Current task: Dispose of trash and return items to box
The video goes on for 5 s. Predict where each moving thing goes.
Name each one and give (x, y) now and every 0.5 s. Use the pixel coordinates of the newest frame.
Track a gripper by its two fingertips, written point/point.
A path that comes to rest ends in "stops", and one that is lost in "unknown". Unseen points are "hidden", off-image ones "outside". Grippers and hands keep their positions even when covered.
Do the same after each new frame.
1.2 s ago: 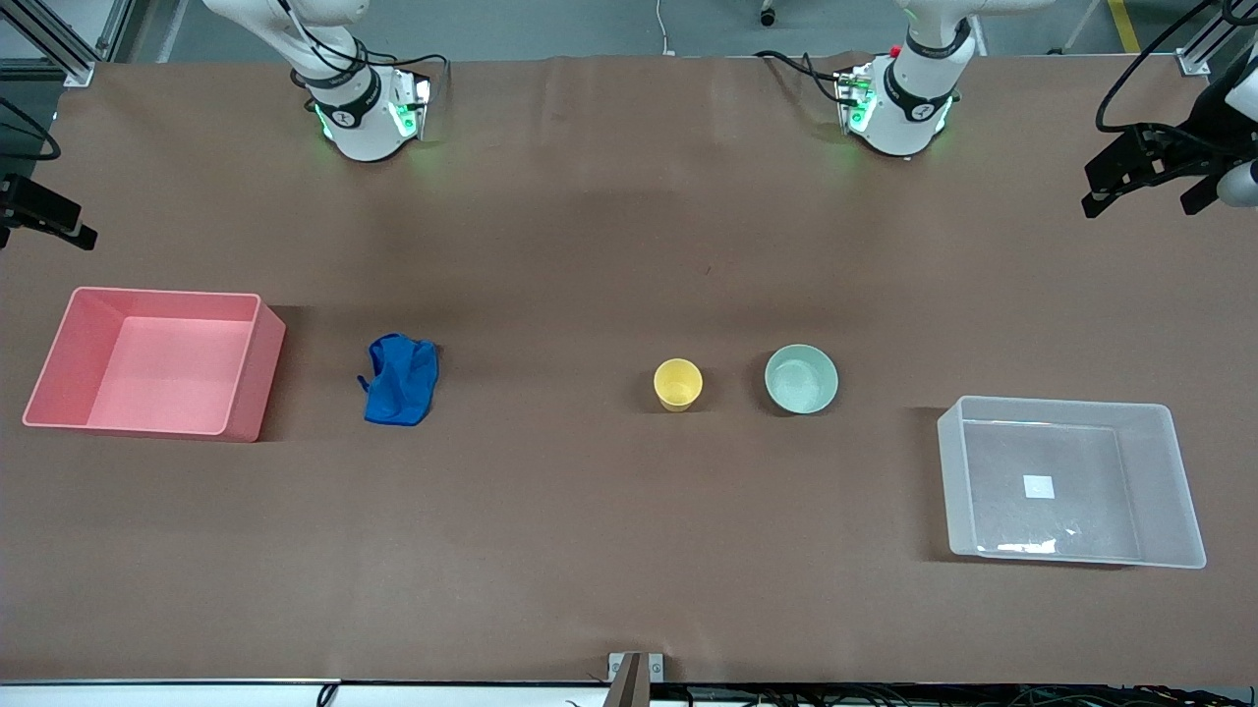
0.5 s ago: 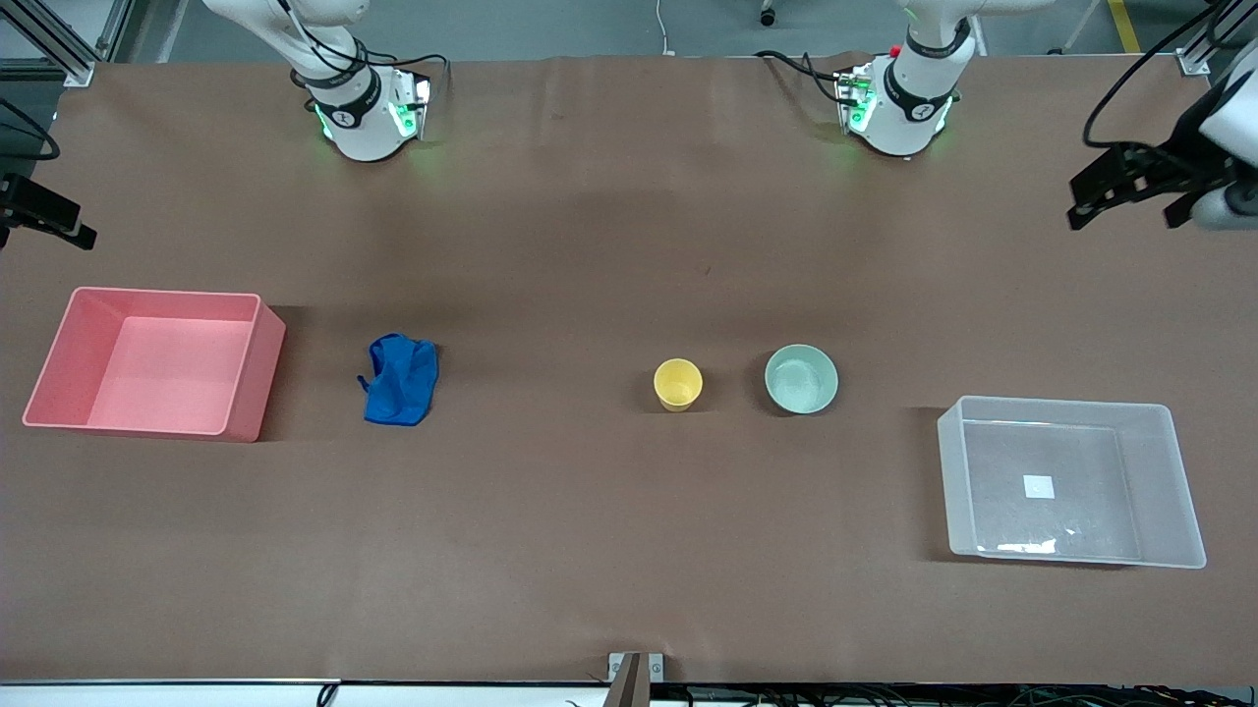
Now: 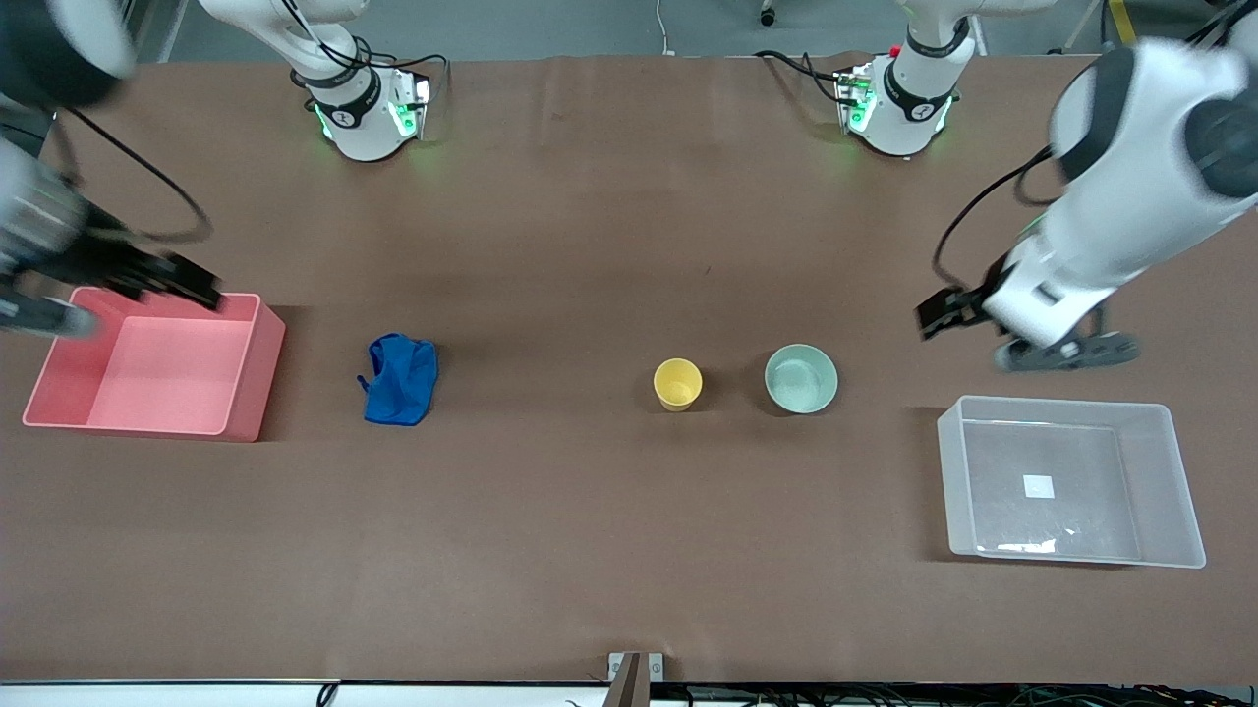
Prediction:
blue cloth: (399, 379) (399, 379) (399, 379) (355, 366) (309, 352) (269, 353) (230, 360) (202, 365) (209, 368) stops
mint green bowl: (800, 379) (800, 379) (800, 379) (836, 392) (874, 405) (920, 423) (969, 443) (1002, 461) stops
robot's left gripper: (930, 331)/(1000, 327) (836, 388)/(890, 380) (818, 386)/(862, 379) (823, 376)/(833, 373) (864, 396)/(866, 396) (1051, 420)/(1053, 420) (1054, 447)/(1056, 447) (1026, 465)/(1037, 465) (960, 451)/(1013, 442) (768, 398)/(824, 380) (687, 376)/(733, 355)
robot's right gripper: (144, 294)/(215, 303) (317, 365)/(372, 373) (365, 375)/(412, 380) (382, 378)/(400, 381) (322, 351)/(328, 352) (155, 328)/(161, 329) (146, 354)/(152, 354) (188, 357)/(192, 357) (184, 356)/(198, 355) (113, 346)/(168, 347) (30, 280)/(98, 289)

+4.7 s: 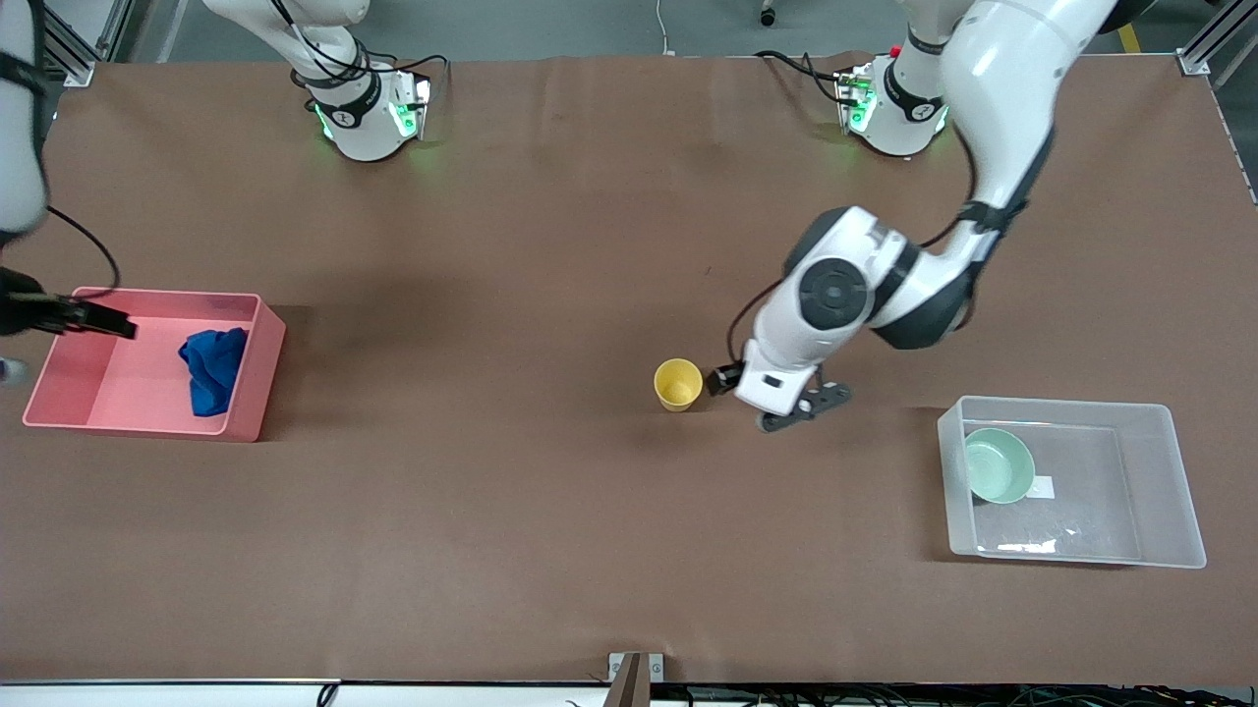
yellow cup: (678, 385) (678, 385) (683, 389) (770, 417) (1000, 443) (1000, 452) (999, 461) stops
robot's left gripper: (723, 388)/(774, 368) (679, 379)/(714, 361) (680, 381)/(687, 377) (789, 411)/(791, 410) (1029, 438)/(1031, 437) (1030, 448)/(1032, 447) (1011, 464)/(1015, 463) (1025, 471)/(1063, 464) (1085, 427)/(1161, 422) (1114, 325)/(1207, 322) (1072, 251)/(1163, 251)
robot's right gripper: (64, 327)/(130, 332) (15, 243)/(88, 255) (3, 220)/(81, 231) (5, 229)/(83, 240) outside/(71, 238) stops

